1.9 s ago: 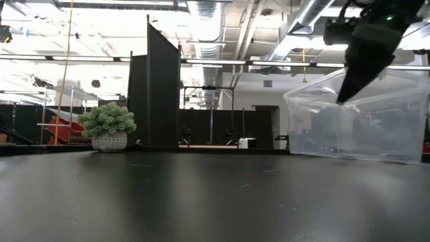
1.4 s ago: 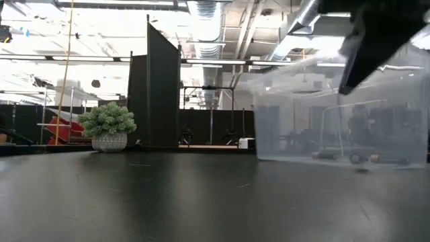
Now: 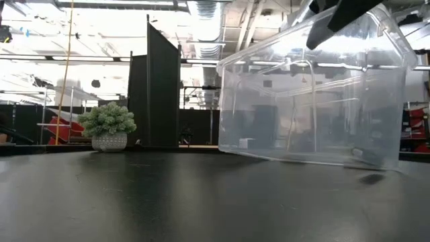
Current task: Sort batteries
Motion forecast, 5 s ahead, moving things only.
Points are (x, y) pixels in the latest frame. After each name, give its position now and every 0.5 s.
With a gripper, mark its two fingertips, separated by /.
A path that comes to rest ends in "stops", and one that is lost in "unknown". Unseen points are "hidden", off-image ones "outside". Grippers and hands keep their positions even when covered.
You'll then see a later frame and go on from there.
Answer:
clear plastic bin: (316, 95) (310, 102) (304, 104) (302, 104) (302, 104) (302, 104) (298, 101) (296, 101) (294, 103) (294, 103) (291, 106)
clear plastic bin with tape residue: hidden hidden (10, 24) (24, 46) (30, 61) (54, 93) (94, 93) (94, 93) (94, 93) (94, 93) (99, 92)
black and copper battery: (359, 153) (310, 155) (288, 156) (286, 156) (286, 156) (286, 156) (282, 156) stops
black and copper battery: (372, 159) (369, 163) (364, 164) (361, 164) (361, 164) (360, 164) (347, 164) (345, 164) (340, 163) (340, 163) (334, 162)
black and copper battery: (368, 156) (357, 159) (349, 160) (347, 160) (347, 160) (347, 160) (341, 161) stops
silver and black battery: hidden hidden hidden hidden hidden (70, 161) (118, 159) (118, 159) (118, 159) (118, 159) (127, 159)
silver battery: hidden hidden hidden hidden hidden (89, 162) (144, 162) (144, 162) (144, 162) (144, 162) (153, 162)
robot's left gripper: outside outside outside outside outside (104, 88)/(72, 85) (166, 70)/(144, 65) (172, 25)/(150, 14) outside outside outside
robot's right gripper: (331, 28)/(311, 46) (330, 49)/(309, 63) (317, 45)/(299, 60) (316, 45)/(298, 60) (315, 45)/(298, 59) (314, 43)/(296, 57) (289, 18)/(278, 42) (285, 24)/(273, 41) (295, 26)/(279, 41) (299, 27)/(282, 42) (278, 39)/(269, 50)

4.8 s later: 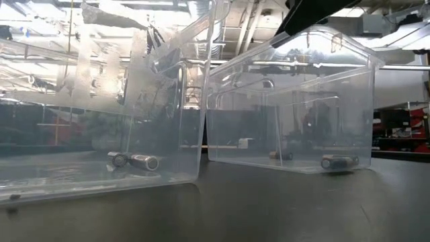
clear plastic bin: (292, 105) (289, 108) (296, 106) (297, 106) (297, 106) (297, 106) (305, 105) (316, 102) (329, 99) (340, 97) (342, 98)
clear plastic bin with tape residue: (94, 93) (107, 91) (131, 89) (145, 89) (145, 89) (145, 89) (149, 88) (159, 88) (168, 87) (169, 86) (165, 84)
black and copper battery: (282, 155) (282, 155) (284, 155) (288, 155) (288, 155) (288, 155) (296, 156) (306, 156) (318, 157) (331, 158) (338, 158)
black and copper battery: (338, 163) (328, 162) (327, 162) (325, 162) (325, 162) (325, 162) (329, 163) (337, 164) (344, 165) (352, 166) (347, 164)
black and copper battery: (340, 160) (336, 159) (338, 160) (339, 160) (339, 160) (339, 160) (349, 160) (361, 161) (376, 163) (392, 164) (392, 164)
silver and black battery: (118, 159) (141, 159) (182, 158) (198, 159) (198, 159) (198, 159) (201, 159) (206, 158) (211, 158) stops
silver battery: (144, 162) (168, 162) (204, 163) (214, 163) (214, 163) (214, 163) (216, 162) (221, 162) (225, 161) (227, 161) (222, 161)
robot's left gripper: outside (20, 98)/outside (87, 104)/(76, 115) (93, 104)/(85, 115) (90, 95)/(82, 105) (74, 78)/(63, 81) (88, 67)/(76, 62) (100, 69)/(93, 66) (113, 73)/(110, 72) (118, 79)/(118, 82) (124, 76)/(124, 80)
robot's right gripper: (285, 33)/(273, 46) (275, 39)/(267, 52) (272, 18)/(265, 40) (280, 3)/(272, 33) outside/(264, 16) (292, 44)/(290, 44) (305, 82)/(303, 83) (292, 59)/(291, 60) (290, 41)/(289, 42) (283, 33)/(282, 34) (279, 37)/(278, 38)

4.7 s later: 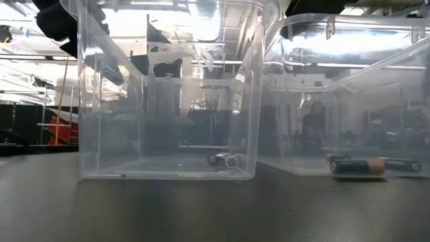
clear plastic bin: (345, 96) (339, 99) (338, 101) (338, 101) (346, 100) (350, 100) stops
clear plastic bin with tape residue: (171, 86) (161, 83) (155, 86) (156, 86) (170, 86) (179, 87) (181, 87) stops
black and copper battery: (339, 158) (338, 157) (339, 157) (339, 157) (344, 158) (347, 158) stops
black and copper battery: (357, 166) (339, 163) (341, 165) (342, 165) (350, 165) (356, 165) stops
black and copper battery: (400, 165) (387, 163) (388, 163) (388, 163) (394, 163) (399, 164) (402, 164) stops
silver and black battery: (218, 159) (208, 158) (206, 158) (201, 157) (207, 157) (213, 157) (217, 158) (222, 158) (228, 158) (233, 159) (233, 159)
silver battery: (230, 161) (216, 161) (221, 162) (223, 162) (234, 162) (240, 162) stops
robot's left gripper: (123, 81)/(124, 84) (121, 57)/(120, 57) (111, 51)/(110, 48) (114, 53)/(114, 51) (116, 54)/(117, 51) (122, 56)/(123, 54) outside outside (128, 2)/(128, 2) (123, 36)/(123, 36) (132, 55)/(132, 55)
robot's right gripper: (283, 32)/(282, 34) (270, 34)/(270, 35) (285, 16)/(284, 17) outside outside outside outside outside outside (376, 22)/(376, 22) (376, 32)/(376, 32)

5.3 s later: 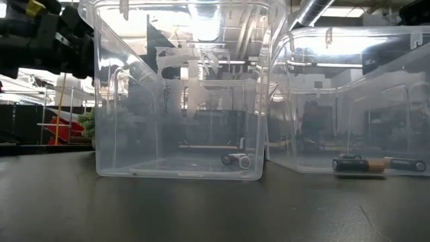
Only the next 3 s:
robot's left gripper: (132, 59)/(132, 59) (114, 63)/(114, 63) (109, 61)/(109, 61) stops
robot's right gripper: (370, 49)/(370, 49) (368, 56)/(368, 56) (368, 56)/(368, 56) (369, 56)/(365, 58) stops

